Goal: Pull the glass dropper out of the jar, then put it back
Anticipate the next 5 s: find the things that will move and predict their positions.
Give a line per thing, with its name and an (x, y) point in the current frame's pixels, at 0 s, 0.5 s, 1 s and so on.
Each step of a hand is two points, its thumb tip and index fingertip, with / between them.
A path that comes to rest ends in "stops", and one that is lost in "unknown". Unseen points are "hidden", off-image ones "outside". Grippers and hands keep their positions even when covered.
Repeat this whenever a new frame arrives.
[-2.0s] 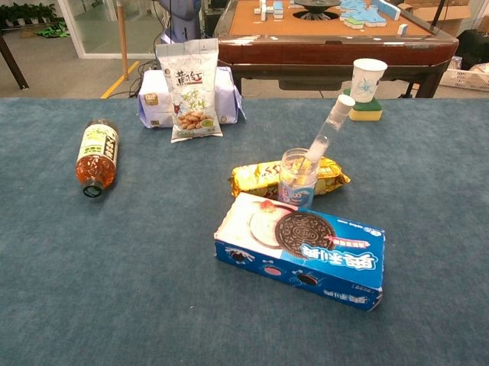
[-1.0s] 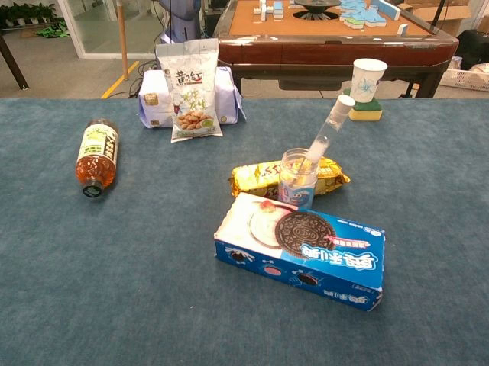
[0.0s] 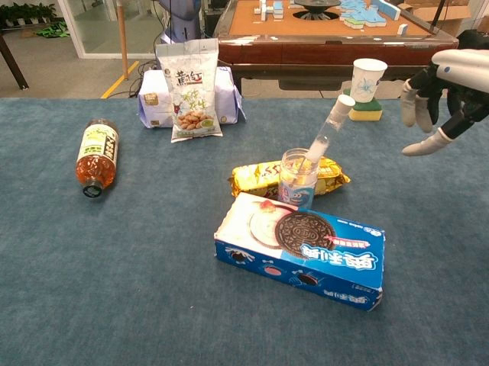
glass dropper tube with white cap: (318, 149) (318, 149) (318, 149) (315, 149) (302, 152) stops
right robot hand: (404, 152)/(409, 125) (377, 144)/(380, 143) (360, 145)/(363, 143) (334, 140)/(338, 138) (316, 131)/(319, 129) (324, 118)/(327, 116) (347, 122)/(350, 112) (336, 152)/(336, 126) (311, 159)/(302, 124) (301, 158)/(291, 126) (298, 152)/(293, 131)

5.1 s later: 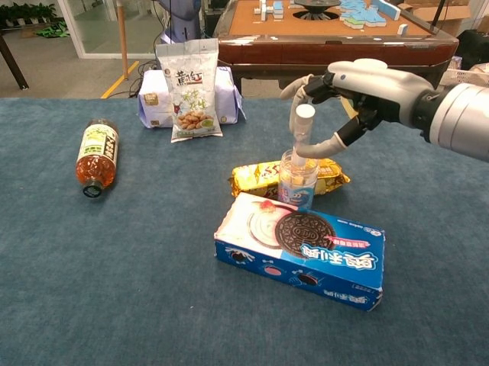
glass dropper tube with white cap: (300, 152) (299, 149) (300, 143) (317, 126) (334, 109) (347, 100) (346, 93) (336, 79) (346, 59) (393, 59) (419, 67)
clear jar with blue label: (297, 182) (297, 182) (298, 182) (299, 181) (303, 181) (313, 179) (314, 180) (304, 181) stops
right robot hand: (297, 151)/(293, 132) (296, 147)/(295, 135) (296, 140)/(300, 128) (320, 118)/(322, 107) (338, 101)/(341, 91) (351, 93)/(355, 82) (349, 84)/(353, 73) (340, 65)/(344, 53) (352, 41)/(355, 28) (399, 42)/(402, 29) (428, 49)/(432, 36)

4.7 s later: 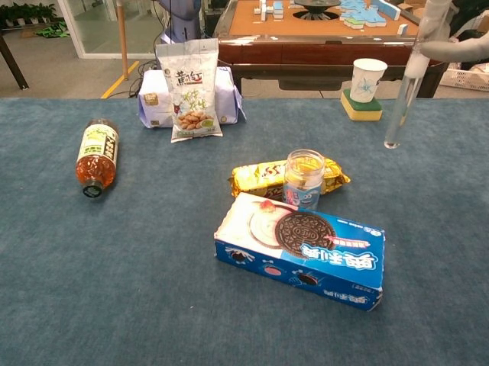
glass dropper tube with white cap: (416, 63) (422, 70) (426, 100) (423, 99) (427, 124) (423, 110) (427, 104) (429, 89) (418, 93) (388, 71) (354, 53)
right robot hand: (422, 49)/(426, 36) (432, 49)/(436, 36) (430, 87)/(433, 73) (432, 81)/(436, 68) (431, 111)/(435, 97) (432, 93)/(436, 81) (433, 91)/(437, 77) (439, 75)/(443, 62) (425, 79)/(429, 66) (396, 48)/(400, 35) (361, 24)/(365, 10)

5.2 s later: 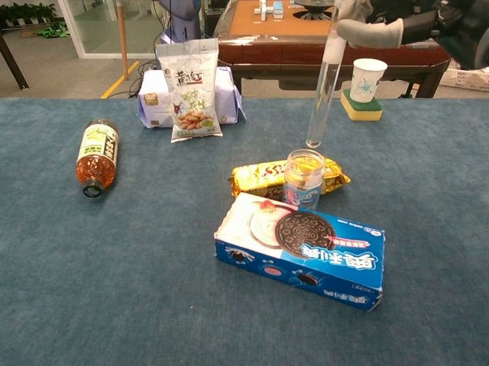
glass dropper tube with white cap: (333, 53) (314, 75) (312, 97) (316, 125) (307, 141) (304, 147) (305, 150) stops
right robot hand: (338, 27)/(342, 13) (316, 54)/(319, 40) (312, 79)/(316, 66) (315, 113)/(318, 98) (306, 131)/(310, 116) (302, 139)/(307, 125) (302, 143)/(309, 129) (303, 149)/(311, 133) (319, 133)/(324, 114) (405, 136)/(406, 104) outside

